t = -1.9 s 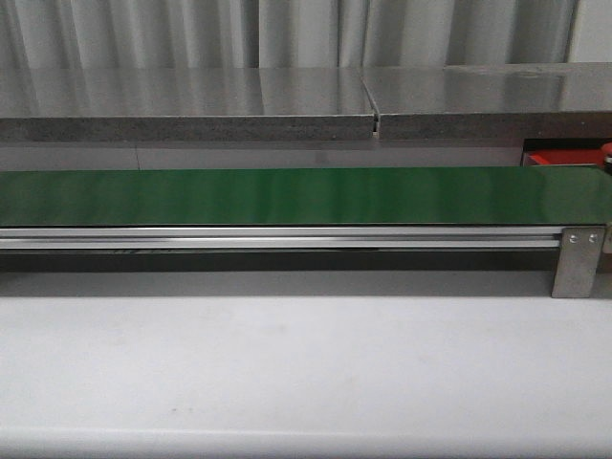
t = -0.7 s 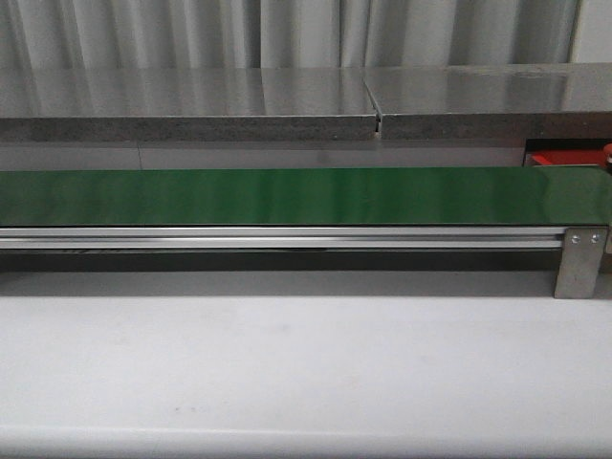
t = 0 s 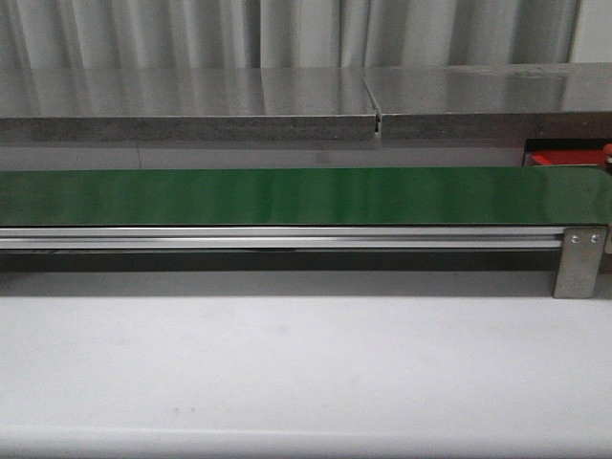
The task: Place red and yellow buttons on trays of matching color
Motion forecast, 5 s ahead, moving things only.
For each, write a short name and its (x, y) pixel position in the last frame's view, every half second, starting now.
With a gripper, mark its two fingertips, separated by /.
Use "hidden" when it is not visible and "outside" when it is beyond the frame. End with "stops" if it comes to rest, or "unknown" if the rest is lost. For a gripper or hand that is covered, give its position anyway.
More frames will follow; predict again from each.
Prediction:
yellow push button: hidden hidden (2, 177) (13, 168) (32, 168) (50, 168) (69, 168) (90, 168) (114, 168) (135, 168) (156, 167)

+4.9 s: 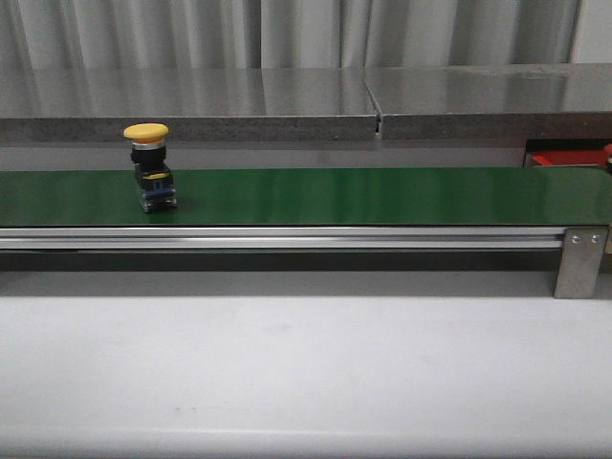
yellow push button: (152, 167) (174, 167) (195, 167) (216, 167) (238, 167) (262, 166) (285, 166) (303, 156) (395, 129) (565, 103) hidden
red push button: hidden hidden hidden (0, 176) (7, 174) (18, 170) (39, 170) (61, 170) (82, 170) (102, 170) (123, 170)
robot's right gripper: outside outside outside outside (375, 44)/(432, 44) (299, 122)/(351, 118) (273, 140)/(324, 137) (279, 146)/(309, 144) (338, 95)/(370, 96) (591, 73)/outside outside

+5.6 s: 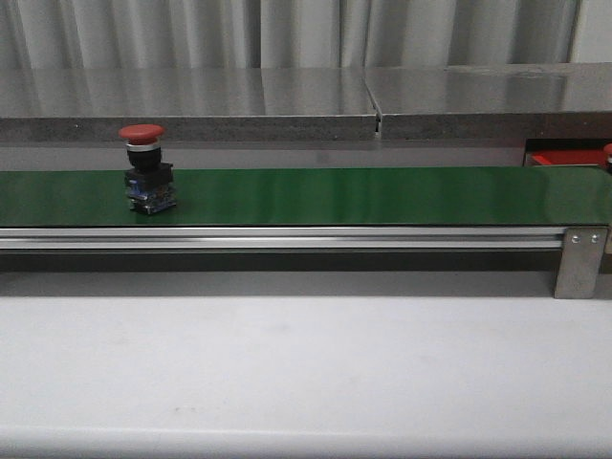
red push button: (148, 169) (170, 169) (192, 169) (215, 169) (238, 169) (261, 169) (284, 168) (306, 168) (329, 164) (359, 133) (389, 102)
robot's right gripper: outside outside outside outside outside outside (537, 90)/(596, 94) (421, 100)/(468, 95) (340, 141)/(383, 128) (313, 146)/(347, 138) (333, 103)/(360, 99)

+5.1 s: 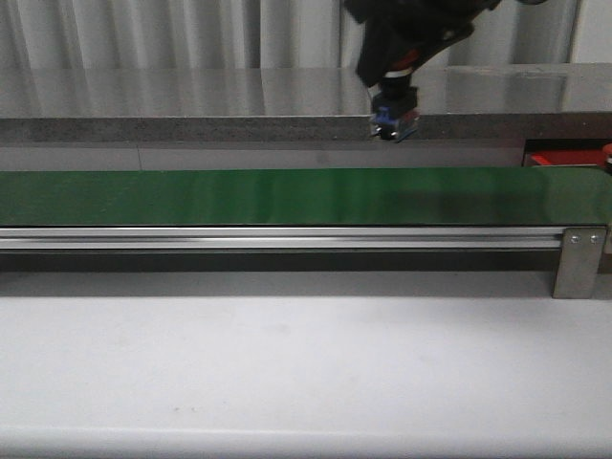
robot's right gripper: (360, 73)/(388, 70) (577, 42)/(609, 45) outside outside outside outside outside outside outside outside outside

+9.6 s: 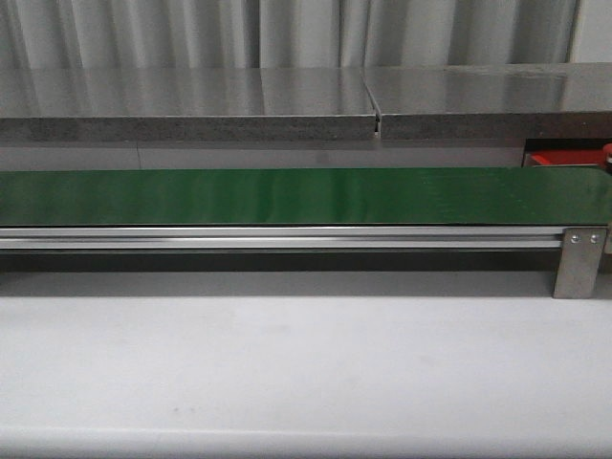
yellow push button: hidden hidden hidden hidden hidden (1, 172) (7, 171) (20, 170) (40, 170) (62, 170) (86, 170)

